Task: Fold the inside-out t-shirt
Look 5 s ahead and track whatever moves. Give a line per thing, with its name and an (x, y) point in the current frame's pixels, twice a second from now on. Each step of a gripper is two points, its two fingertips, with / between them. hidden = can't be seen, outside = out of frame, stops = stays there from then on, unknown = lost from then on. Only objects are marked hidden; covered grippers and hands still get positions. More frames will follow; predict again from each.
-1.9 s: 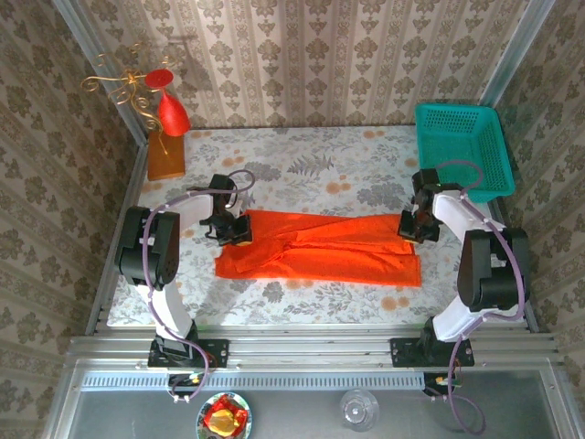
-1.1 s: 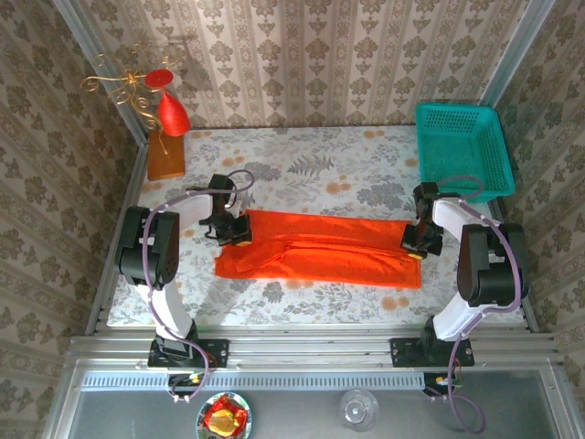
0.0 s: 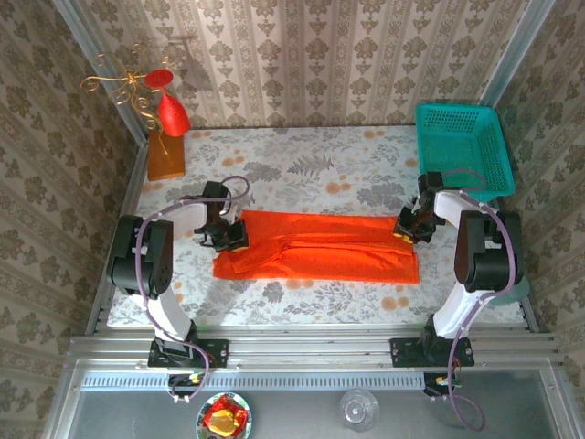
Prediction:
orange t-shirt: (318, 248) (314, 247) (314, 248) (314, 248) (318, 248) (321, 248) (321, 249) (319, 249) (316, 248) (312, 248) (289, 245)
robot's left gripper: (245, 248)/(246, 247) (242, 248)/(244, 248) (241, 249)/(245, 248) (241, 251)/(244, 249) (240, 252)/(244, 251) (228, 249)/(236, 247) (225, 249)/(239, 247) (222, 246)/(235, 245) (225, 247)/(235, 246) (228, 245)/(229, 245) (190, 229)/(190, 229)
robot's right gripper: (398, 235)/(403, 238) (407, 233)/(413, 237) (404, 250)/(412, 255) (403, 251)/(403, 251) (412, 254)/(412, 255) (411, 252)/(417, 255) (410, 248)/(418, 252) stops

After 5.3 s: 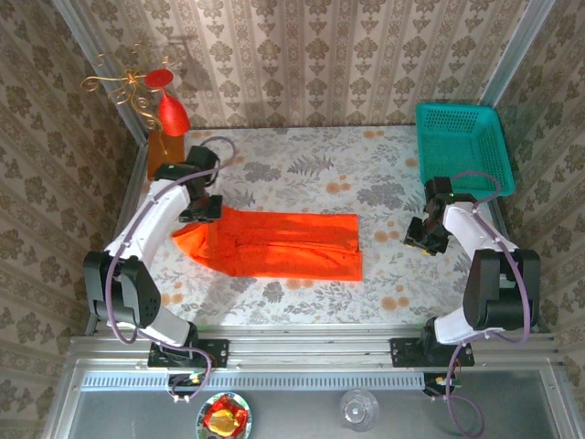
orange t-shirt: (274, 243) (300, 246) (319, 249) (327, 251) (331, 250) (332, 250) (332, 250) (332, 249) (332, 249) (336, 252) (331, 246)
robot's left gripper: (206, 219)/(207, 219) (286, 221)/(286, 221) (328, 230)/(328, 230) (342, 231)/(342, 231) (362, 244)/(366, 245) (347, 208)/(354, 208) (298, 239)/(299, 239) (291, 246)/(292, 245) (294, 239)/(296, 238) (310, 227)/(312, 227) (303, 231)/(304, 230)
robot's right gripper: (411, 245)/(421, 250) (389, 246)/(398, 250) (370, 249)/(378, 252) (372, 250)/(376, 252) (372, 250)/(376, 252) (380, 238)/(388, 241) (355, 245)/(363, 248) (375, 252)/(385, 255) (355, 272)/(365, 274) (363, 261)/(374, 263) (361, 275)/(371, 278)

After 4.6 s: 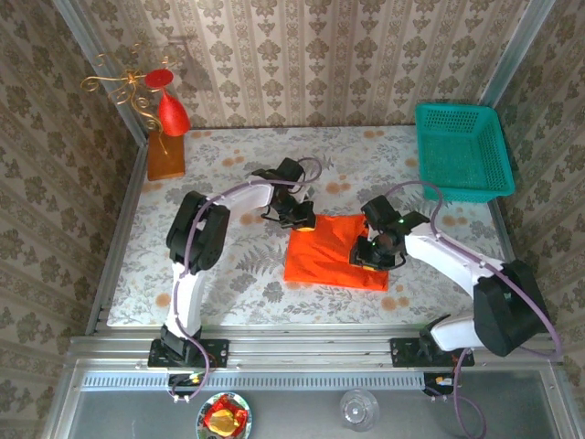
orange t-shirt: (336, 252) (329, 244) (312, 247) (310, 253) stops
robot's left gripper: (312, 229)/(314, 229) (293, 234)/(294, 234) (285, 266)/(287, 265) (281, 247)/(283, 246) (276, 273)/(279, 273) (267, 215)/(275, 213) (279, 209)/(283, 209) (281, 210)/(283, 210) (273, 207)/(279, 207) (279, 229)/(283, 229) (281, 234)/(285, 234)
robot's right gripper: (354, 263)/(364, 266) (358, 265)/(368, 268) (344, 229)/(353, 230) (316, 270)/(326, 271) (329, 284)/(338, 285) (346, 233)/(355, 236) (337, 217)/(343, 220) (334, 224)/(341, 226) (342, 218)/(350, 220) (344, 227)/(354, 230) (343, 229)/(351, 232)

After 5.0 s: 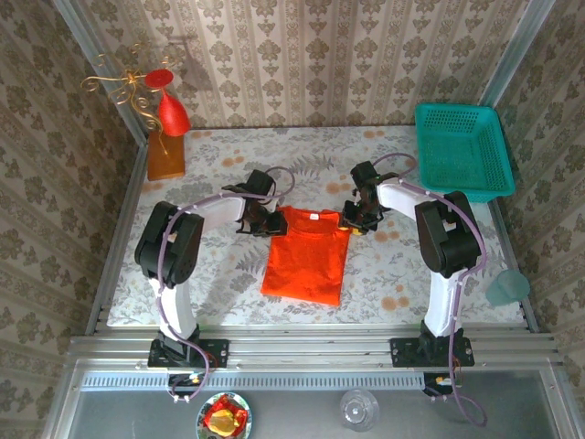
orange t-shirt: (307, 256) (307, 255) (308, 253) (319, 258) (321, 259) (320, 260) (319, 260) (316, 260) stops
robot's left gripper: (281, 234)/(285, 233) (282, 234)/(286, 234) (282, 234)/(285, 234) (282, 251)/(287, 250) (262, 236)/(271, 233) (269, 240)/(277, 236) (273, 237)/(274, 237) (284, 225)/(284, 225) (271, 227)/(278, 225) stops
robot's right gripper: (343, 229)/(351, 232) (344, 229)/(350, 231) (345, 226)/(346, 227) (338, 220)/(338, 220) (338, 222)/(338, 222) (338, 223)/(339, 223) stops

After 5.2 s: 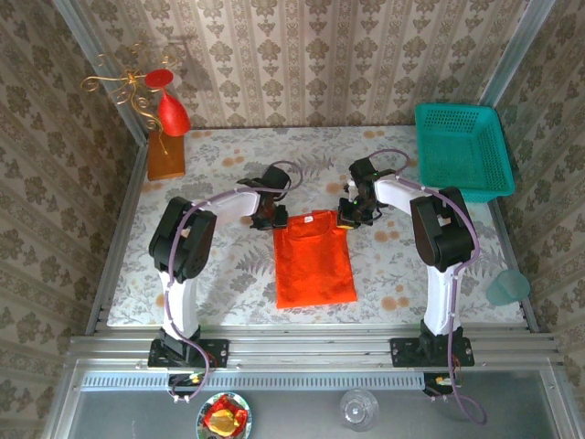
orange t-shirt: (314, 260) (315, 259) (317, 239) (313, 176) (308, 230) (305, 233) (310, 230) (308, 237) (304, 252) (306, 246) (306, 239)
robot's left gripper: (274, 228)/(281, 227) (283, 226)/(283, 226) (281, 208)/(282, 208) (272, 145)/(273, 145) (270, 243)/(270, 243) (266, 219)/(266, 219) (282, 204)/(282, 204) (286, 213)/(286, 213) (273, 243)/(273, 243) (275, 230)/(275, 230) (271, 218)/(271, 218)
robot's right gripper: (340, 227)/(340, 227) (340, 227)/(340, 227) (347, 210)/(348, 210) (356, 145)/(356, 145) (340, 243)/(340, 243) (341, 233)/(341, 233) (347, 234)/(347, 234) (348, 238)/(348, 238) (340, 250)/(340, 250) (344, 242)/(344, 242) (344, 237)/(344, 237)

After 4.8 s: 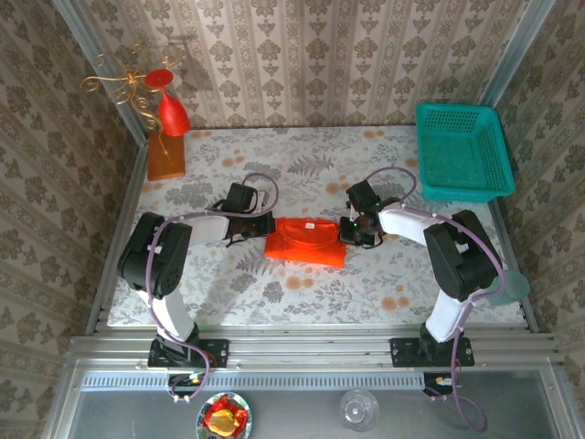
orange t-shirt: (306, 242) (306, 233) (308, 233) (310, 233) (311, 233) (311, 233) (312, 233) (312, 233) (299, 230) (277, 225) (254, 221)
robot's left gripper: (273, 226)/(274, 226) (272, 214)/(272, 214) (262, 199)/(271, 198) (295, 237)/(298, 237) (291, 238)/(292, 238) (280, 239)/(282, 239) (266, 219)/(277, 218) (268, 222)/(285, 222) (277, 228)/(290, 230) (286, 229)/(287, 229) (235, 222)/(236, 222)
robot's right gripper: (343, 240)/(344, 240) (345, 229)/(345, 229) (347, 222)/(357, 225) (314, 243)/(322, 245) (323, 244)/(331, 247) (335, 246)/(343, 248) (342, 228)/(354, 232) (347, 232)/(352, 233) (347, 232)/(351, 233) (346, 232)/(352, 233) (356, 222)/(367, 226)

